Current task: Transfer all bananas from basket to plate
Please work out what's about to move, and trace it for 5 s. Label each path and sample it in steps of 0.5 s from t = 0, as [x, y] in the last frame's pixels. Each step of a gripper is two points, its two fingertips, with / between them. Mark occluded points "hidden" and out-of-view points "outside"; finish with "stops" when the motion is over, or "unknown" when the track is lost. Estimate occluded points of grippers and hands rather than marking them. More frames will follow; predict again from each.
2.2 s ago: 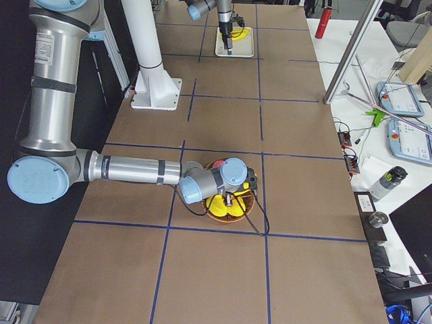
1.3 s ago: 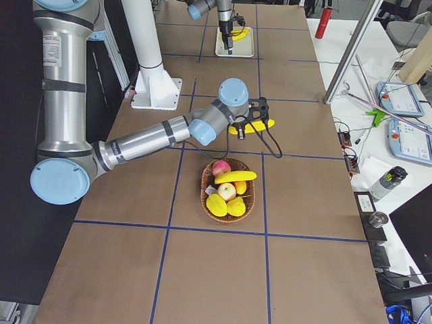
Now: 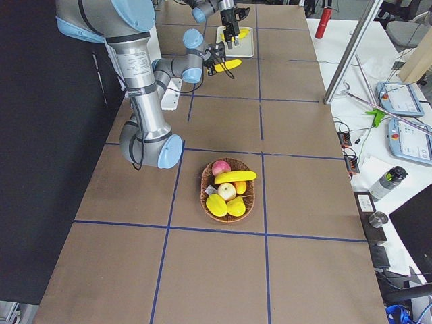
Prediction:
curved yellow banana: [226, 65] [224, 64] [224, 63] [224, 63] [229, 62] [233, 59] [234, 49] [234, 38] [234, 39] stops
robot's left gripper: [232, 49]/[238, 45] [233, 57]/[239, 53] [229, 62]/[235, 60] [229, 65]/[232, 64] [230, 65]/[232, 64] [239, 61]/[241, 61] [247, 44]/[248, 47] [241, 37]/[243, 40] [240, 38]/[241, 41] [240, 36]/[244, 42] [244, 37]/[249, 43]
robot's right gripper: [215, 66]/[215, 73] [212, 64]/[213, 71] [212, 64]/[213, 70] [212, 63]/[213, 70] [211, 58]/[213, 71] [210, 52]/[212, 68] [210, 54]/[212, 71] [211, 56]/[212, 73] [211, 57]/[212, 74] [212, 59]/[213, 75] [219, 79]/[219, 95]

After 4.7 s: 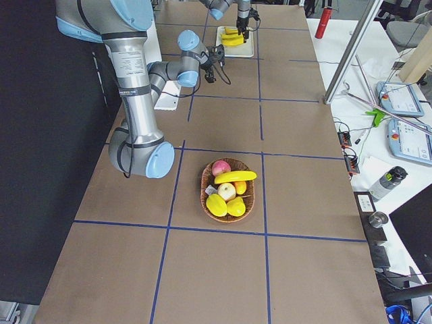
straighter yellow banana: [236, 177] [236, 177] [236, 177] [236, 177] [236, 176] [237, 170] [239, 164] [239, 150] [236, 116] [232, 82] [229, 65]
robot's left gripper: [241, 36]/[246, 43] [246, 38]/[252, 43] [242, 45]/[247, 49] [240, 47]/[245, 51] [239, 48]/[245, 52] [239, 48]/[245, 52] [237, 48]/[243, 52] [237, 49]/[243, 53] [237, 50]/[243, 51] [236, 51]/[242, 49] [232, 56]/[238, 52]
robot's right gripper: [214, 64]/[215, 81] [221, 94]/[221, 111] [228, 129]/[228, 147] [231, 157]/[231, 174] [231, 170]/[231, 186] [231, 173]/[231, 181] [228, 168]/[229, 175] [238, 143]/[240, 151] [242, 94]/[243, 102] [227, 70]/[228, 77] [219, 63]/[221, 70]

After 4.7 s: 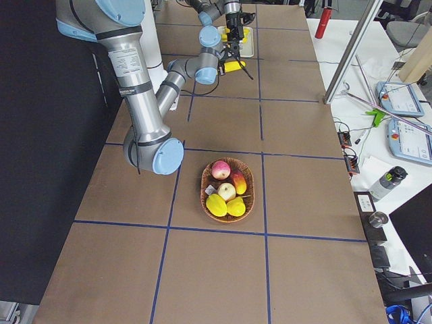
straighter yellow banana: [231, 66] [228, 64] [225, 62] [223, 61] [226, 58] [232, 52] [238, 45] [241, 42] [237, 46] [236, 49] [236, 50]
robot's left gripper: [234, 53]/[241, 49] [231, 57]/[237, 54] [229, 61]/[235, 57] [225, 65]/[229, 62] [227, 64]/[230, 63] [240, 60]/[243, 60] [249, 44]/[251, 45] [246, 41]/[247, 44] [240, 48]/[243, 50] [240, 42]/[245, 49] [250, 21]/[253, 28]
robot's right gripper: [222, 65]/[224, 72] [217, 62]/[219, 69] [215, 60]/[217, 67] [215, 60]/[217, 67] [215, 56]/[217, 67] [211, 46]/[214, 64] [210, 50]/[213, 68] [221, 65]/[222, 82] [229, 79]/[231, 95] [237, 88]/[238, 104] [251, 117]/[257, 133]

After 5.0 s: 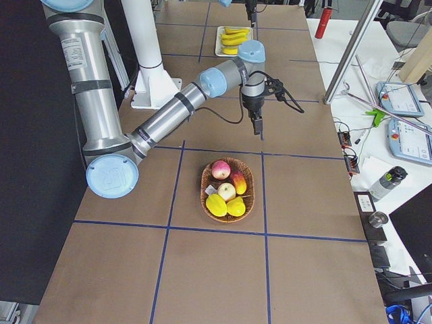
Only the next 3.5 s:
robot's left gripper: [251, 20]/[253, 26] [251, 1]/[252, 6] outside/[245, 5] outside/[241, 1] outside stops
robot's right gripper: [252, 119]/[257, 135] [255, 160]/[262, 181] [242, 186]/[248, 211] [242, 201]/[249, 225] [239, 210]/[243, 235] [236, 216]/[238, 241] [238, 215]/[236, 240] [239, 213]/[238, 238]

